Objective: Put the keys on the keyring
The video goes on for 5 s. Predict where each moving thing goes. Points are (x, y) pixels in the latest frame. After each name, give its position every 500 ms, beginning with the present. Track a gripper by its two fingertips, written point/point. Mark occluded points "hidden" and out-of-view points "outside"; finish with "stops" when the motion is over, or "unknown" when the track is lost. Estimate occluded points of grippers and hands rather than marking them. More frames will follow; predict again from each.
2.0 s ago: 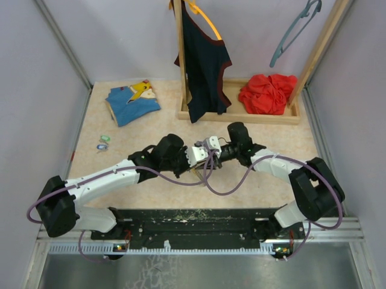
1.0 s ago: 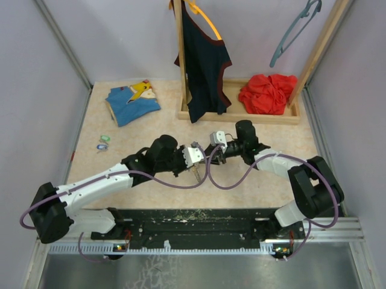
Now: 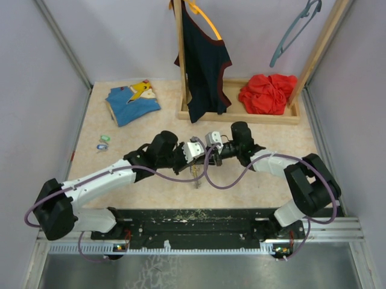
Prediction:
large metal keyring with yellow grip: (195, 174) (195, 172) (196, 172) (197, 171) (197, 171) (197, 172) (197, 172) (197, 172) (201, 172) (208, 173) (202, 173)
robot's left gripper: (192, 161)/(193, 163) (183, 150)/(188, 159) (187, 153)/(192, 162) (189, 158)/(193, 165) (195, 161)/(197, 166) (188, 160)/(192, 168) (188, 161)/(192, 173) (192, 160)/(194, 169) (196, 164)/(196, 164) (201, 168)/(201, 169) (194, 160)/(197, 169)

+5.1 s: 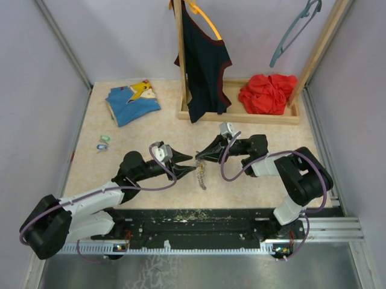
large metal keyring with yellow grip: (201, 173) (199, 171) (197, 170) (195, 168) (187, 165) (183, 157) (181, 158) (182, 160) (183, 162) (186, 162) (190, 168)
robot's left gripper: (193, 158)/(196, 167) (196, 158)/(197, 163) (197, 161)/(197, 161) (192, 157)/(192, 157) (184, 156)/(184, 156) (180, 148)/(180, 148) (181, 153)/(181, 153) (186, 156)/(186, 156) (187, 160)/(187, 160) stops
robot's right gripper: (195, 157)/(195, 156) (195, 157)/(195, 157) (194, 158)/(194, 158) (193, 156)/(193, 154) (195, 153)/(196, 146) (201, 160)/(205, 153) (188, 174)/(193, 165) (179, 168)/(188, 161) (182, 164)/(188, 159) (185, 163)/(185, 162) (189, 166)/(189, 165)

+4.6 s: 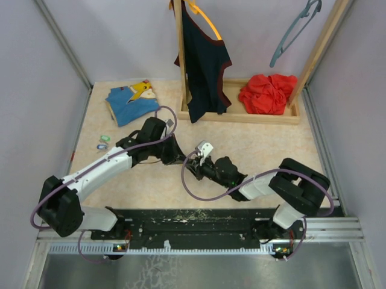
large metal keyring with yellow grip: (187, 163) (191, 170) (195, 175) (195, 175) (196, 175) (197, 175) (197, 176) (198, 178) (199, 179) (196, 178) (196, 178)
key with red tag: hidden hidden hidden (194, 183) (194, 182) (195, 183) (196, 186) (200, 189) (199, 189) (192, 187) (194, 188)
robot's left gripper: (188, 161)/(188, 161) (182, 160)/(186, 159) (179, 157)/(187, 165) (189, 160)/(192, 170) (194, 164)/(196, 172) (196, 164)/(197, 168) (198, 168)/(198, 168) (195, 169)/(195, 169) (194, 167)/(195, 173) (195, 166)/(197, 172) (196, 165)/(198, 171)
robot's right gripper: (185, 162)/(186, 162) (192, 168)/(192, 167) (195, 169)/(196, 169) (197, 170)/(198, 169) (198, 170)/(198, 170) (198, 170)/(198, 170) (198, 172)/(199, 171) (201, 171)/(202, 170) (202, 173)/(202, 173) (198, 173)/(199, 173) (199, 175)/(199, 175)

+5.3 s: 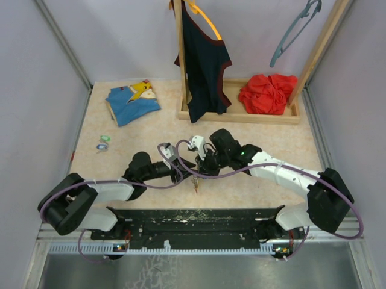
large metal keyring with yellow grip: (196, 178) (198, 179) (197, 179) (197, 180) (197, 180) (196, 180) (195, 180) (198, 174) (201, 169) (196, 174) (193, 175)
key with red tag: (196, 188) (197, 188) (195, 188) (196, 190) (198, 191) (196, 192) (194, 190) (198, 185) (204, 179) (205, 181) (206, 182)
robot's left gripper: (196, 166)/(198, 171) (198, 168)/(199, 170) (198, 170)/(198, 170) (196, 170)/(196, 170) (195, 172)/(195, 172) (194, 172)/(194, 172) (194, 172)/(194, 172) (194, 164)/(194, 164) (204, 162)/(204, 162) (198, 159)/(203, 168) (180, 165)/(187, 170)
robot's right gripper: (198, 175)/(198, 175) (199, 176)/(200, 176) (199, 175)/(200, 174) (199, 177)/(199, 176) (197, 180)/(197, 180) (199, 183)/(202, 178) (202, 171)/(206, 165) (199, 167)/(204, 158) (209, 164)/(217, 155) (210, 167)/(218, 161) (199, 164)/(205, 160)

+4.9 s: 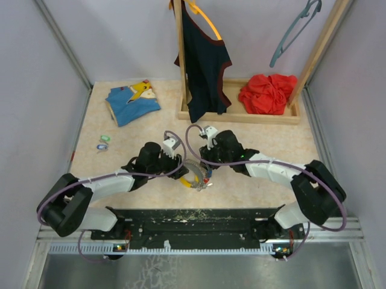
large metal keyring with yellow grip: (193, 175) (192, 175) (193, 178) (192, 176) (192, 173) (191, 170) (190, 167) (189, 168) (193, 164) (190, 160) (190, 158)
robot's left gripper: (182, 166)/(189, 170) (179, 169)/(186, 172) (178, 166)/(185, 168) (178, 157)/(185, 160) (179, 158)/(186, 161) (187, 165)/(189, 166) (187, 163)/(188, 163) (187, 164)/(187, 165) (187, 165)/(187, 166) (183, 159)/(183, 160) (184, 158)/(184, 159)
robot's right gripper: (201, 164)/(206, 160) (198, 168)/(202, 165) (197, 167)/(198, 167) (198, 161)/(198, 161) (196, 161)/(197, 161) (192, 158)/(192, 157) (193, 157)/(195, 153) (198, 157)/(200, 153) (202, 160)/(205, 157) (201, 161)/(202, 158) (197, 158)/(198, 157)

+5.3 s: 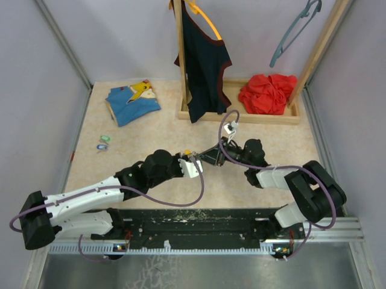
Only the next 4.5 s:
large metal keyring with yellow grip: (190, 157) (191, 157) (192, 156) (191, 156) (192, 156) (192, 156) (193, 157) (195, 158) (197, 159) (197, 164)
robot's left gripper: (185, 157)/(185, 158) (186, 157)/(187, 158) (187, 156)/(188, 157) (187, 156)/(187, 157) (187, 157)/(188, 158) (188, 157)/(188, 158) (187, 157)/(188, 158) (188, 158)/(188, 159) (186, 157)/(193, 171) (172, 154)/(183, 165)

